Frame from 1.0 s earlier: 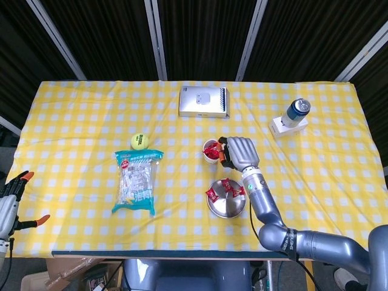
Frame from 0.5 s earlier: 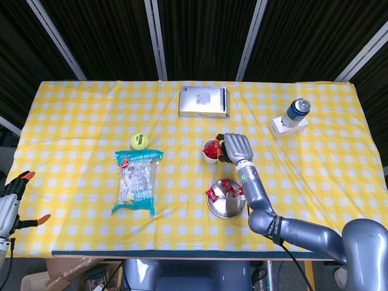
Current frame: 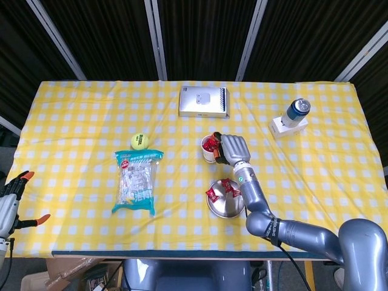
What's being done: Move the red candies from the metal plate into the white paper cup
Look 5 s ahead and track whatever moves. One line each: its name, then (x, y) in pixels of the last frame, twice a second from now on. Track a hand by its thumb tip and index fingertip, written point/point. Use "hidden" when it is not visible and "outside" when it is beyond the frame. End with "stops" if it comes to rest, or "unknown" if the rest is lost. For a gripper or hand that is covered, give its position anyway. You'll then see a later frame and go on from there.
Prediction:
red wrapped candy: (212, 144) (215, 149) stops
right robot hand: (215, 151)/(213, 137) (220, 155)/(217, 139) (239, 172)/(237, 152) (236, 194)/(232, 173) (218, 202)/(214, 185) (214, 199)/(211, 186) (215, 201)/(213, 190) (216, 202)/(214, 192) (218, 204)/(216, 194) (219, 207)/(218, 196) (218, 204)/(216, 196)

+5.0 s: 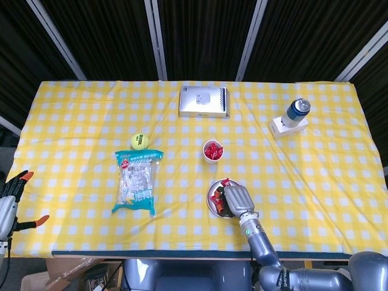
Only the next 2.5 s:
red wrapped candy: (216, 200) (219, 192) (226, 160) (220, 148) (214, 144) (214, 145)
right robot hand: (218, 204)/(216, 196) (221, 196)/(219, 188) (228, 165)/(227, 157) (224, 153)/(222, 143) (220, 156)/(219, 137) (228, 157)/(227, 135)

